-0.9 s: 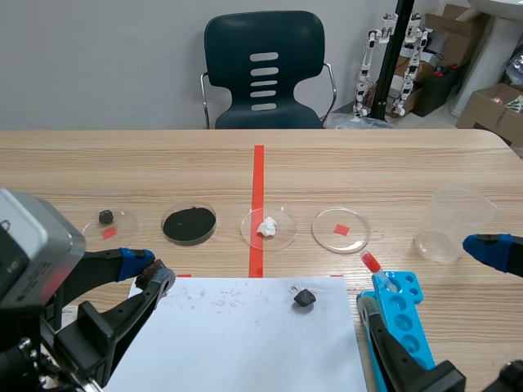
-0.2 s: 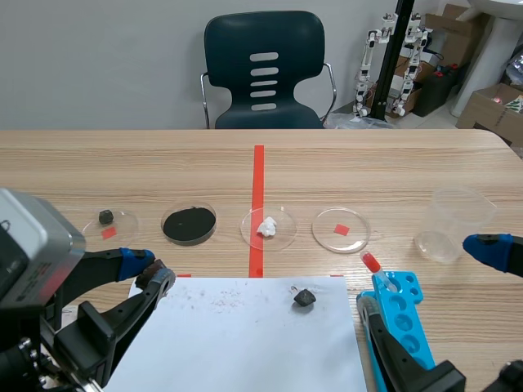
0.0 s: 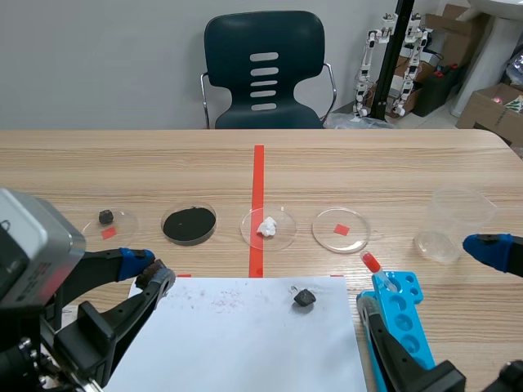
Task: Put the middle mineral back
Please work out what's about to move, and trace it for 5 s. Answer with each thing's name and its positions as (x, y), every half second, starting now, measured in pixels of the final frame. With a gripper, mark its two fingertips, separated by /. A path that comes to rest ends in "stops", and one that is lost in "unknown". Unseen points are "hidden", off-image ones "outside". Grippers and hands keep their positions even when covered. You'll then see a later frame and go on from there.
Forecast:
dark gray mineral: (151, 274) (146, 270) (204, 278) (223, 280) (228, 288) (225, 295) stops
robot's left gripper: (155, 267)/(164, 275) (150, 263)/(159, 269) (209, 274)/(217, 279) (240, 267)/(247, 271) (229, 286)/(236, 290) (228, 288)/(235, 292) (215, 279)/(250, 299) (216, 272)/(270, 308) stops

